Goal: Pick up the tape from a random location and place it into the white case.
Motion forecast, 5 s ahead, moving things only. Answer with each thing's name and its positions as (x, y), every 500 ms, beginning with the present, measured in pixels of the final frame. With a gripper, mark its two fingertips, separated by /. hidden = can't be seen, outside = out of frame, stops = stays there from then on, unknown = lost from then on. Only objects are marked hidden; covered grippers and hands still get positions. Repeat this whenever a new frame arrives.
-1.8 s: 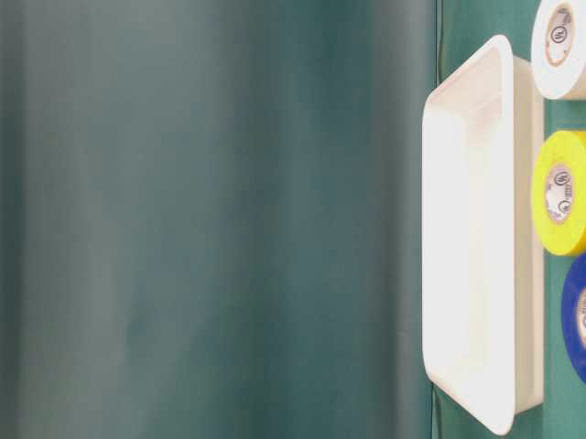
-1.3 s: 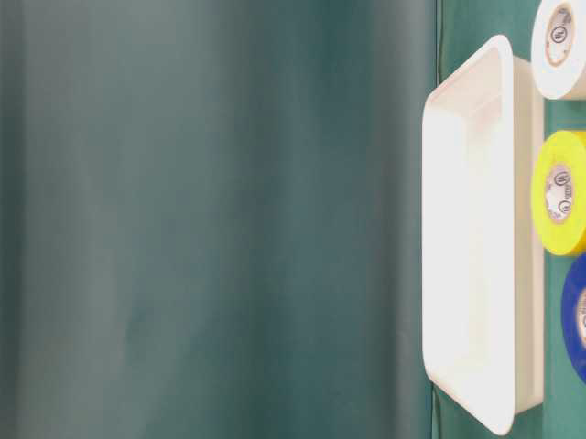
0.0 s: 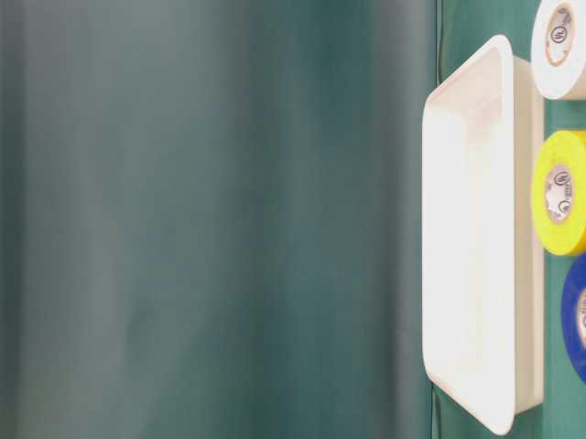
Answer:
robot's left gripper: outside outside outside (146, 340)/(109, 393) (122, 178)/(90, 181) (147, 123)/(122, 109) (189, 134)/(177, 125) (284, 145)/(297, 144) (329, 193)/(348, 205) (329, 195)/(348, 206) (321, 176)/(351, 209)

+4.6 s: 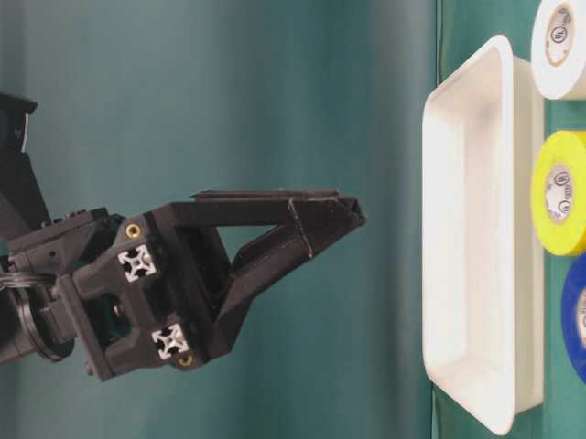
robot's left gripper: (329, 194)/(348, 206) (318, 168)/(351, 208) (309, 149)/(349, 199) (309, 147)/(349, 198) (325, 131)/(371, 178) (420, 101)/(494, 140) (523, 107)/outside outside outside outside outside

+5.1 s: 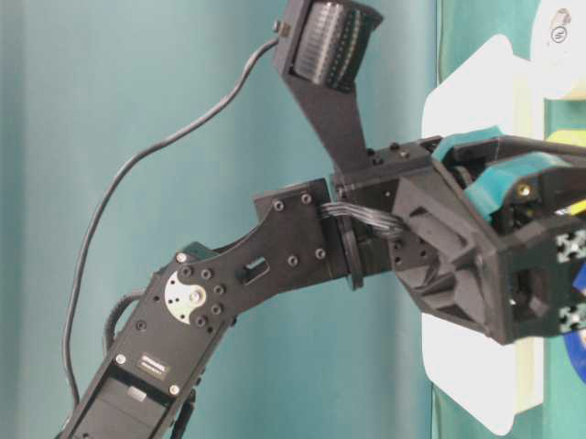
red tape roll: hidden hidden (549, 182) (277, 218) (128, 252) (125, 253) (139, 239) (169, 228) (182, 240) (183, 245) (268, 242)
robot's left gripper: outside outside (491, 154)/(508, 163) (261, 187)/(262, 199) (139, 219)/(131, 232) (139, 219)/(131, 232) (144, 216)/(136, 228) (174, 217)/(171, 218) (181, 242)/(179, 239) (184, 245)/(182, 242) (260, 244)/(261, 240)

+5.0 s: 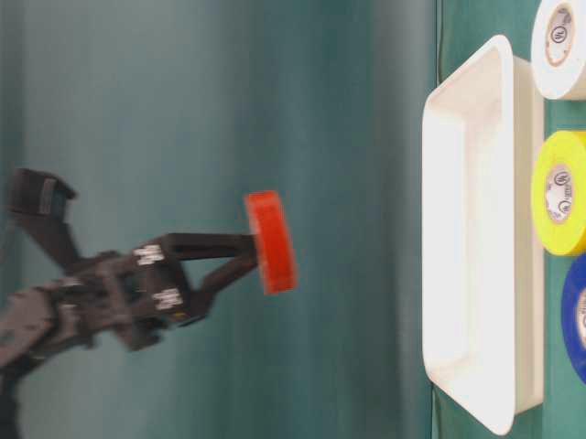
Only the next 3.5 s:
red tape roll: (270, 241) (361, 249) (452, 257) (476, 259) (485, 261) stops
robot's left gripper: (263, 244)/(264, 240) (401, 244)/(408, 240) (447, 261)/(454, 257) (442, 264)/(461, 252) (439, 272)/(468, 253) (372, 286)/(392, 270) (343, 282)/(360, 267) (340, 282)/(357, 266)

